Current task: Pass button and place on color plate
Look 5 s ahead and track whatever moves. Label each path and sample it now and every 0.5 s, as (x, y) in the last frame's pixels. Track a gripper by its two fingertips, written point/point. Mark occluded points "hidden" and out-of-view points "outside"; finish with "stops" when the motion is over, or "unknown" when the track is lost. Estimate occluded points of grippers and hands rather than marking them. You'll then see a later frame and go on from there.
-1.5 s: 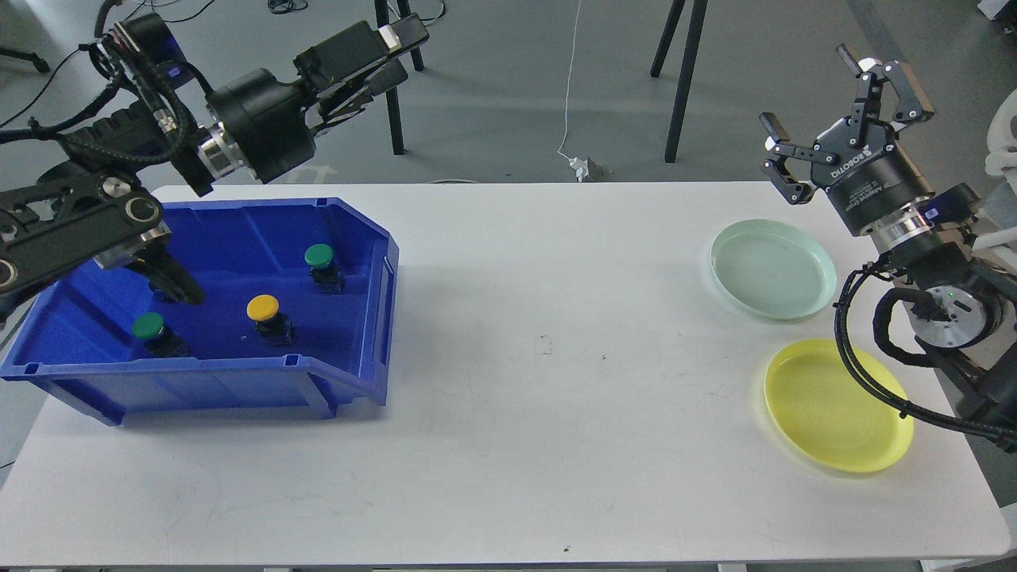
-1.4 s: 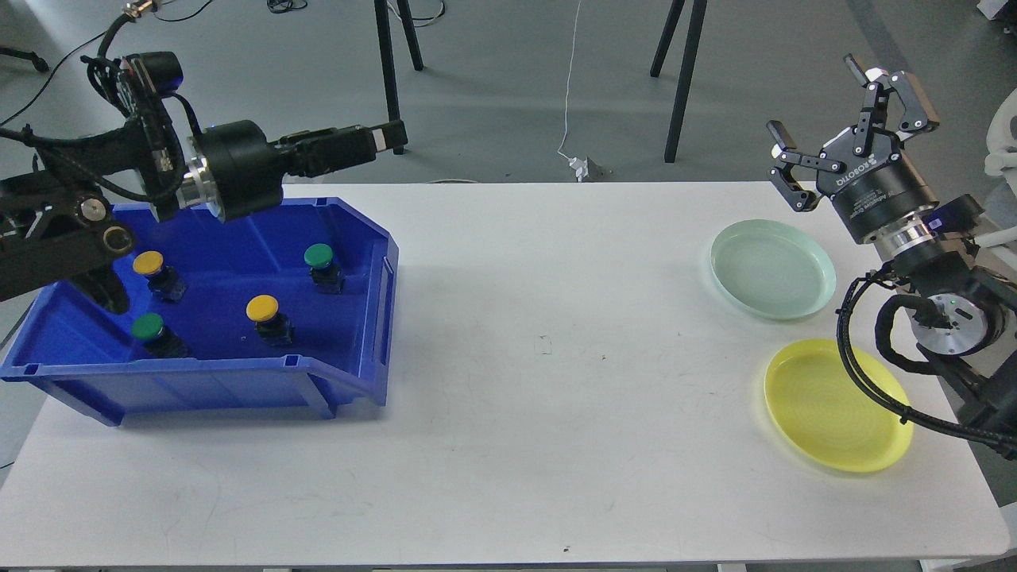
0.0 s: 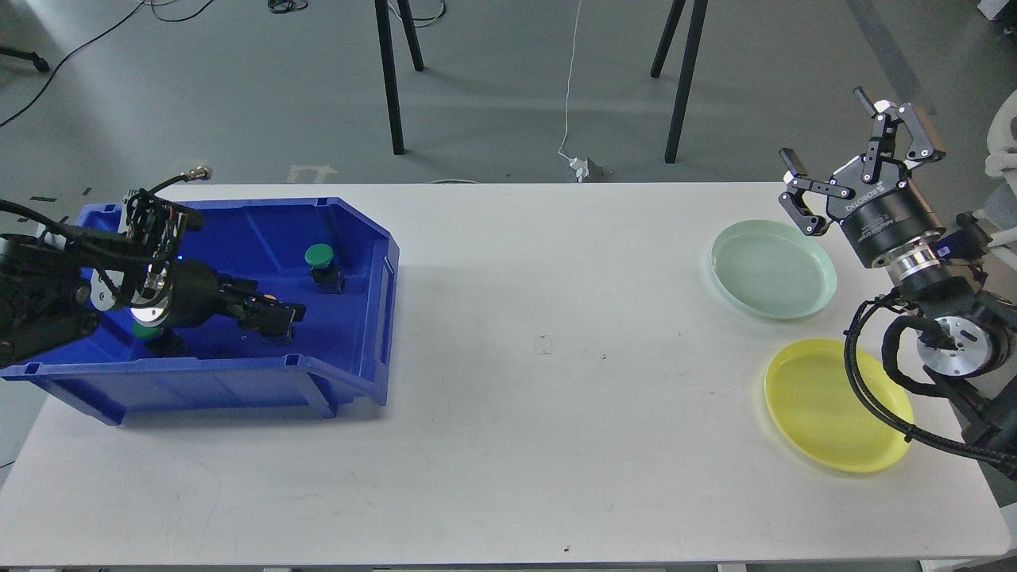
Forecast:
yellow push button: (270, 319) (271, 319) (272, 318) (331, 261) (499, 192) (625, 193) (623, 190) (617, 184) (613, 177) stops
robot's left gripper: (294, 318)/(248, 298) (277, 323)/(242, 310) (270, 320)/(251, 313) (277, 269)/(268, 267) (519, 149)/(514, 154) (602, 193)/(596, 199) (597, 189)/(590, 196) (595, 182)/(589, 190) (590, 180)/(584, 188) (591, 182)/(584, 191) (587, 154)/(571, 190)
robot's right gripper: (860, 90)/(789, 146) (863, 95)/(792, 150) (864, 104)/(794, 158) (879, 96)/(805, 149) (901, 79)/(824, 135) (748, 127)/(702, 192) (668, 164)/(627, 231) (660, 156)/(615, 221) (644, 152)/(624, 179) (630, 170)/(630, 171) (630, 181)/(630, 182)

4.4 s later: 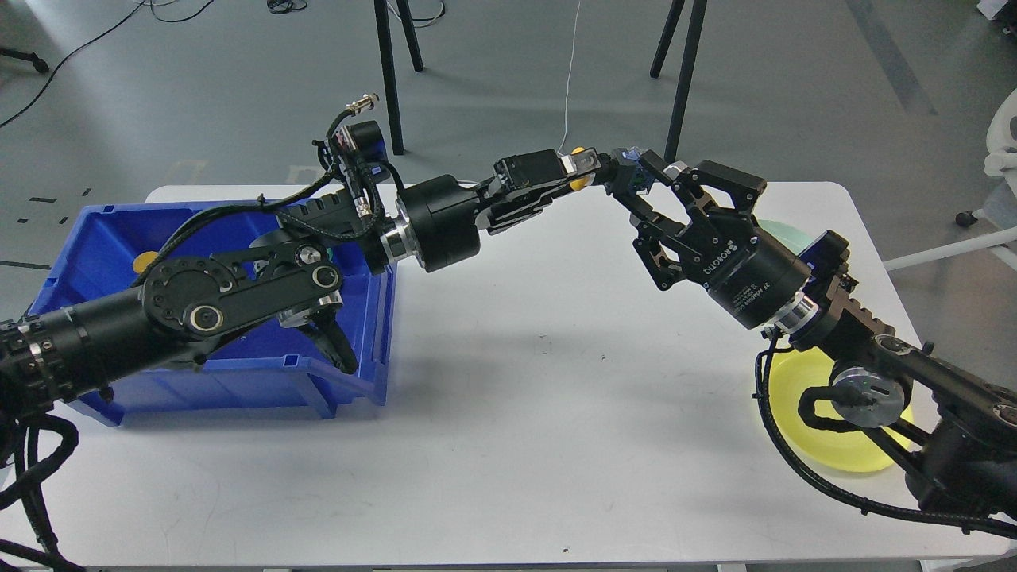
yellow push button: (612, 173) (613, 176) (663, 201) (840, 314) (874, 374) (841, 383) (845, 394) (856, 403) (871, 400) stops
robot's left gripper: (590, 182)/(584, 190) (592, 162)/(573, 196) (582, 150)/(567, 188) (580, 149)/(565, 188) (580, 149)/(565, 188) (580, 149)/(565, 188) (580, 149)/(565, 188) (580, 149)/(565, 188) (541, 106)/(536, 152) (371, 128)/(363, 162) (258, 251)/(218, 246)
robot's right gripper: (630, 169)/(630, 169) (630, 179)/(630, 179) (701, 177)/(701, 178) (871, 329)/(871, 329) (890, 382)/(890, 382) (859, 385)/(843, 395) (898, 387)/(834, 422) (915, 382)/(845, 414) (944, 321)/(866, 351) (934, 83)/(842, 133) (890, 67)/(803, 121)

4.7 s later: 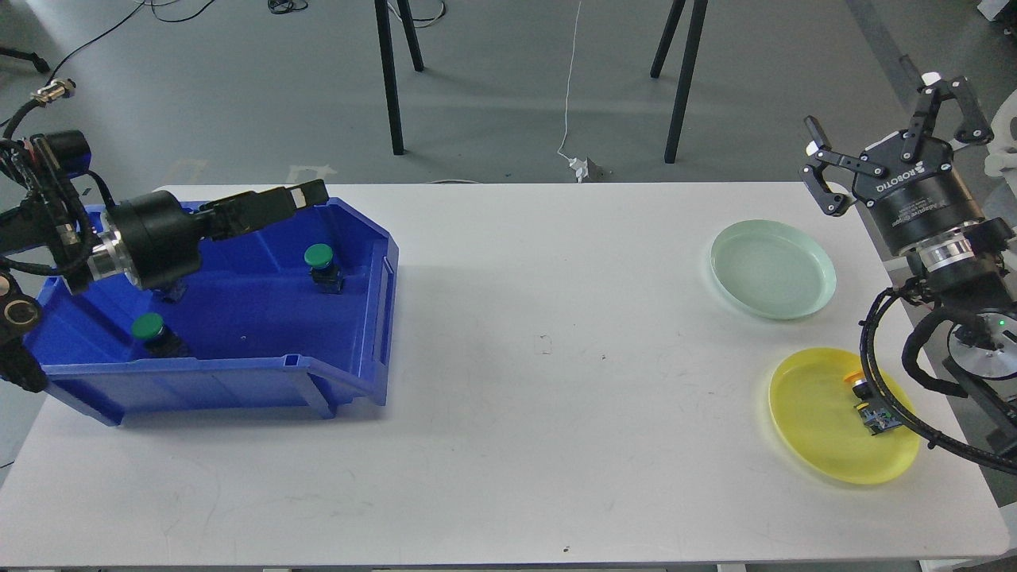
robot's left gripper: (318, 197)/(290, 208) (218, 277)/(173, 267) (172, 302)/(122, 291) (170, 317)/(121, 308) (194, 328)/(149, 318) (203, 331)/(158, 321) (195, 331)/(148, 321) (189, 333)/(142, 323) stops
robot's right gripper: (904, 59)/(814, 114) (859, 54)/(776, 113) (853, 55)/(772, 116) (855, 69)/(775, 129) (858, 76)/(778, 134) (859, 86)/(780, 142) (859, 90)/(780, 146) (863, 96)/(784, 150) (862, 97)/(783, 152) (860, 97)/(780, 151) (869, 99)/(787, 152)

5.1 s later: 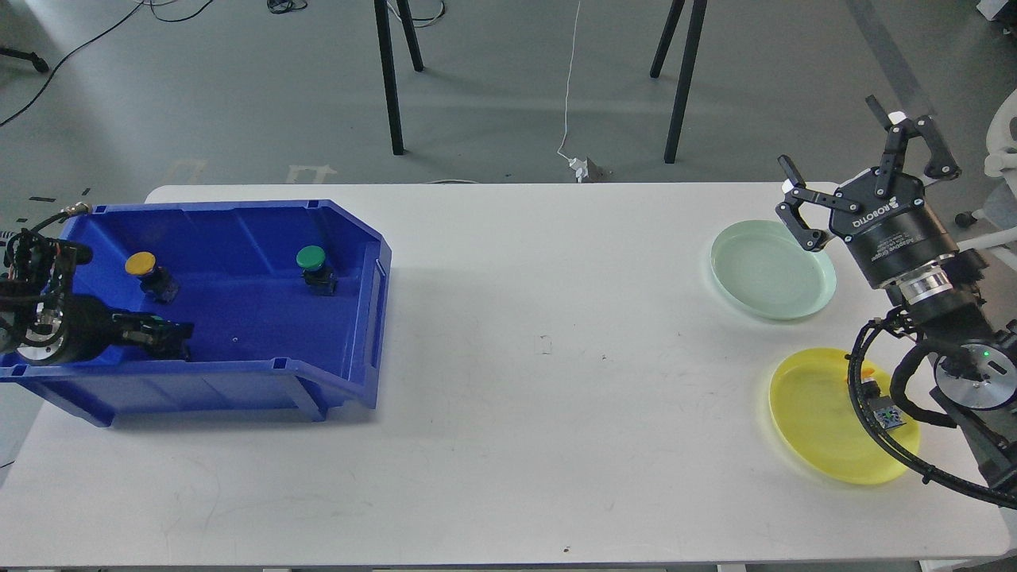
green push button: (160, 340) (162, 338) (165, 331) (173, 282) (271, 163) (569, 129) (580, 161) stops
robot's left gripper: (183, 335)/(149, 329) (175, 333)/(153, 329) (175, 325)/(157, 322) (185, 276)/(167, 273) (263, 153)/(251, 157) (559, 105)/(553, 121) (571, 145)/(564, 160) stops
robot's right gripper: (870, 99)/(787, 153) (870, 102)/(787, 155) (871, 105)/(789, 158) (871, 109)/(789, 162) (879, 108)/(796, 160) (935, 98)/(850, 159) (731, 136)/(678, 205) (606, 140)/(564, 212) (596, 136)/(561, 197) (606, 130)/(574, 183) (579, 162)/(578, 162)

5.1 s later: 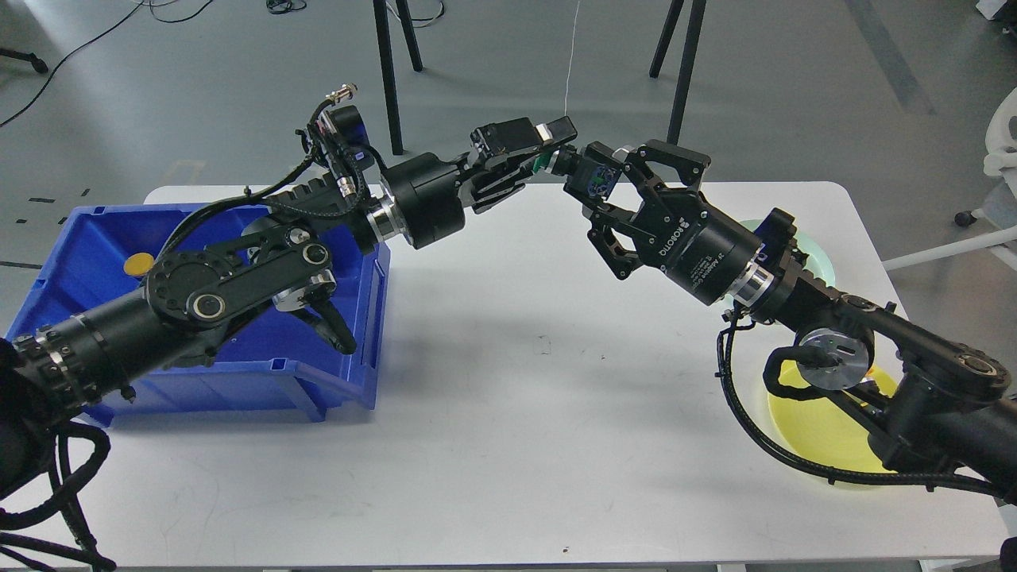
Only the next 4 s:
green push button: (577, 168) (583, 165) (671, 163) (768, 203) (783, 254) (769, 271) (774, 265) (782, 268) (783, 268)
robot's left gripper: (571, 148)/(564, 163) (577, 150)/(559, 180) (573, 145)/(554, 179) (570, 146)/(552, 180) (569, 146)/(551, 181) (567, 146)/(550, 180) (567, 145)/(550, 179) (486, 78)/(491, 131) unknown
robot's right gripper: (579, 162)/(578, 162) (585, 160)/(585, 161) (606, 156)/(606, 157) (768, 197)/(768, 198) (785, 253)/(785, 254) (777, 270)/(769, 277) (805, 249)/(758, 287) (779, 126)/(722, 176) unknown

